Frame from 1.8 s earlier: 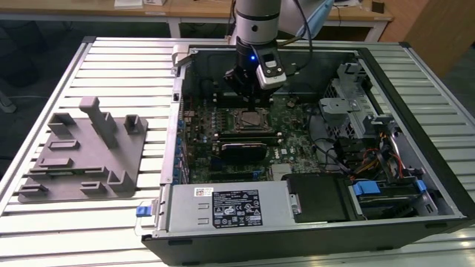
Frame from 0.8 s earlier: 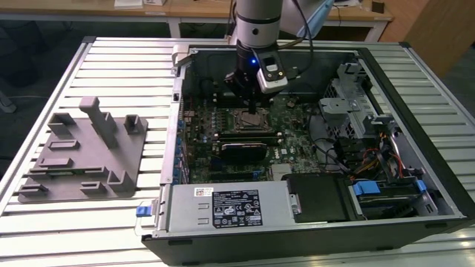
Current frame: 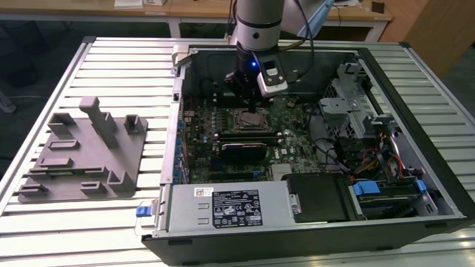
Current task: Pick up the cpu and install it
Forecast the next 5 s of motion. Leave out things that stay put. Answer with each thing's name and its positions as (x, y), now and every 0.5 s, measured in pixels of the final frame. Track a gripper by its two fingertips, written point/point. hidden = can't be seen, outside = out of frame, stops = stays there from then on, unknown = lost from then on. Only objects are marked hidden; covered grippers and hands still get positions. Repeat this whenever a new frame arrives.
gripper: (252, 111)/(252, 111) (252, 110)/(252, 110) (252, 110)/(252, 110) (252, 111)/(252, 110) (252, 112)/(252, 112) (253, 115)/(253, 115) (253, 118)/(253, 118) (254, 121)/(254, 121) stops

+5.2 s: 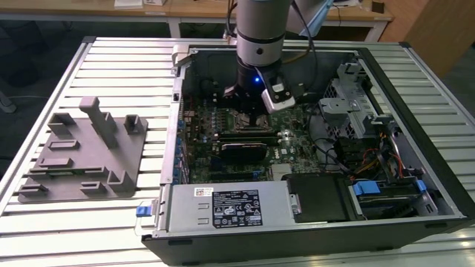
gripper: (253, 125)/(252, 125) (250, 126)/(249, 126) (246, 129)/(246, 129) (244, 131)/(243, 131) (242, 131)/(242, 131) (239, 131)/(239, 131) (238, 131)/(238, 131) (235, 130)/(235, 130) stops

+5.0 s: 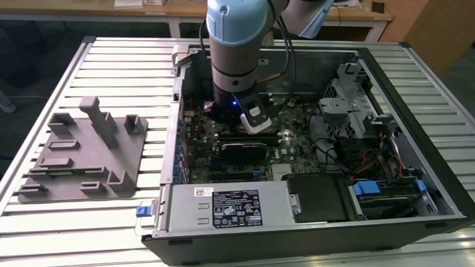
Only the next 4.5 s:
gripper: (233, 130)/(233, 130) (232, 130)/(232, 130) (231, 131)/(231, 131) (231, 131)/(231, 131) (231, 130)/(231, 130) (231, 126)/(231, 126) (232, 122)/(231, 122) (233, 124)/(233, 124) (239, 124)/(239, 124) (246, 124)/(246, 124)

